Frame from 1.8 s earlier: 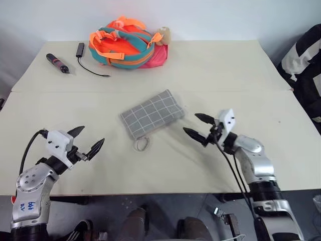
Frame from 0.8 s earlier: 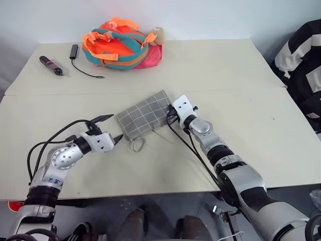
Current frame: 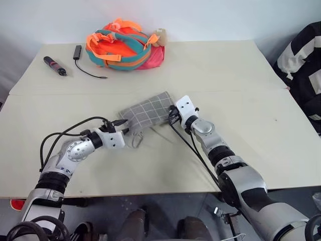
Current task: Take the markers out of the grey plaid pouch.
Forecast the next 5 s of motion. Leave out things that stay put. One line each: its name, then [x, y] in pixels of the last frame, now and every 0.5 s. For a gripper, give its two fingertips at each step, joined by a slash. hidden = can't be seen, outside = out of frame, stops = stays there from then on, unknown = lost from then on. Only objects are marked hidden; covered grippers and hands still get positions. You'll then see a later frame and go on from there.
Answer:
grey plaid pouch: [150, 112] [150, 110] [152, 112] [151, 114] [149, 116] [150, 118] [151, 119] [152, 118] [150, 119] [149, 119] [147, 119]
left gripper: [128, 120]/[129, 129] [128, 119]/[128, 123] [130, 126]/[130, 129] [131, 128]/[131, 131] [131, 131]/[131, 133] [130, 135]/[130, 137] [127, 132]/[130, 139] [128, 127]/[133, 138] [132, 127]/[133, 138] [135, 127]/[133, 137] [135, 129]/[132, 134]
right gripper: [171, 106]/[169, 121] [171, 106]/[169, 122] [171, 101]/[163, 117] [166, 107]/[163, 123] [166, 110]/[166, 124] [162, 110]/[165, 122] [161, 112]/[165, 119] [162, 112]/[166, 118] [161, 112]/[165, 118] [160, 112]/[164, 118] [168, 108]/[165, 121]

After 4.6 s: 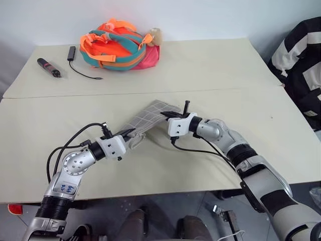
grey plaid pouch: [148, 119] [146, 119] [148, 115] [150, 113] [151, 114] [148, 118] [144, 123] [141, 126] [143, 125] [145, 123] [147, 124]
left gripper: [136, 129]/[133, 135] [134, 129]/[132, 134] [138, 126]/[136, 131] [141, 123]/[139, 128] [143, 124]/[141, 130] [139, 130]/[136, 135] [134, 135]/[131, 139] [129, 139]/[127, 143] [130, 136]/[128, 140] [132, 133]/[130, 137] [134, 134]/[132, 138]
right gripper: [160, 112]/[164, 118] [170, 107]/[165, 121] [160, 133]/[153, 143] [147, 143]/[140, 149] [142, 137]/[139, 140] [156, 139]/[155, 140] [168, 134]/[168, 136] [179, 127]/[178, 129] [171, 129]/[168, 132] [159, 130]/[153, 135] [154, 135]/[147, 139]

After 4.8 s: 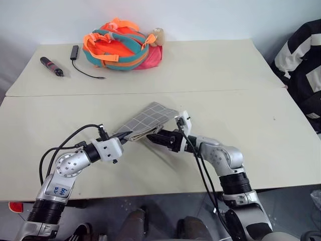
grey plaid pouch: [145, 123] [150, 126] [153, 128] [150, 128] [143, 130] [148, 123] [154, 126] [161, 126] [166, 125] [170, 124] [175, 126]
left gripper: [132, 132]/[130, 136] [137, 137]/[135, 141] [140, 141]/[138, 145] [137, 141]/[135, 145] [130, 143]/[127, 147] [126, 132]/[126, 136] [135, 130]/[137, 134] [138, 131]/[140, 135] [138, 131]/[140, 135] [147, 130]/[149, 135] [153, 131]/[155, 136]
right gripper: [154, 131]/[146, 136] [153, 141]/[149, 144] [153, 149]/[152, 151] [161, 146]/[160, 149] [187, 117]/[187, 118] [189, 107]/[185, 116] [175, 114]/[174, 118] [166, 123]/[165, 125] [160, 128]/[160, 130] [164, 127]/[163, 130] [166, 126]/[165, 133]

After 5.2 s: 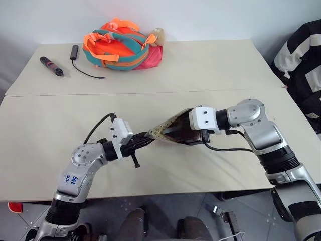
grey plaid pouch: [177, 128] [178, 128] [175, 134] [173, 135] [171, 132] [170, 132] [170, 132] [173, 134] [176, 136] [179, 136] [180, 138]
left gripper: [153, 132]/[155, 138] [155, 133]/[158, 138] [157, 140]/[160, 141] [153, 138]/[156, 140] [152, 139]/[155, 141] [152, 141]/[154, 143] [152, 141]/[155, 144] [155, 140]/[157, 144] [157, 139]/[160, 143] [159, 137]/[162, 141] [159, 137]/[162, 141]
right gripper: [166, 127]/[165, 135] [167, 127]/[167, 137] [172, 126]/[172, 135] [164, 131]/[165, 139] [161, 132]/[164, 140] [160, 131]/[164, 140] [161, 131]/[164, 140] [164, 133]/[166, 141] [167, 135]/[168, 141] [168, 135]/[169, 139] [169, 136]/[170, 140]

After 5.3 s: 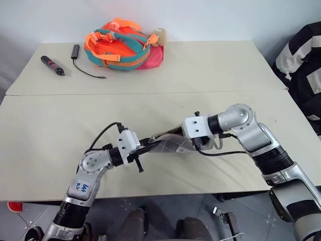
grey plaid pouch: [180, 140] [178, 140] [176, 141] [176, 140] [176, 134] [175, 137] [178, 139] [181, 139] [181, 139] [181, 138] [178, 132]
left gripper: [159, 138]/[162, 141] [154, 138]/[158, 144] [150, 140]/[154, 147] [150, 142]/[153, 145] [150, 136]/[153, 139] [150, 137]/[153, 140] [154, 143]/[157, 146] [156, 145]/[159, 147] [156, 145]/[159, 147] [156, 144]/[159, 147] [152, 138]/[155, 140]
right gripper: [170, 137]/[171, 140] [168, 138]/[168, 141] [166, 139]/[167, 143] [166, 137]/[167, 141] [168, 130]/[169, 136] [167, 131]/[169, 141] [168, 135]/[171, 144] [171, 138]/[172, 143] [172, 138]/[173, 142] [174, 133]/[175, 138] [174, 114]/[171, 121]

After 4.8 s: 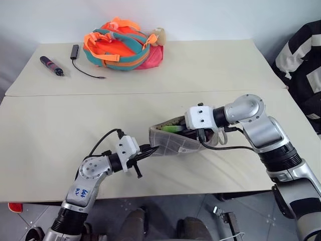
grey plaid pouch: [182, 137] [171, 124] [160, 115] [149, 113] [152, 113] [159, 115] [167, 120] [166, 131] [165, 131] stops
green marker: [180, 130] [168, 97] [173, 78] [217, 119] [211, 122] [212, 124] [210, 125] [209, 125] [209, 125] hidden hidden
left gripper: [156, 144]/[160, 146] [144, 129]/[147, 132] [133, 122]/[136, 124] [127, 125]/[130, 127] [129, 124]/[132, 126] [135, 127]/[138, 129] [144, 130]/[147, 132] [142, 138]/[145, 140] stops
right gripper: [177, 127]/[177, 132] [170, 94]/[163, 105] [176, 78]/[169, 87] [217, 116]/[216, 122] [204, 107]/[201, 124] [164, 97]/[169, 108] [161, 114]/[161, 123] [160, 126]/[162, 135] [156, 128]/[159, 137] [154, 129]/[157, 137] [153, 129]/[156, 138]

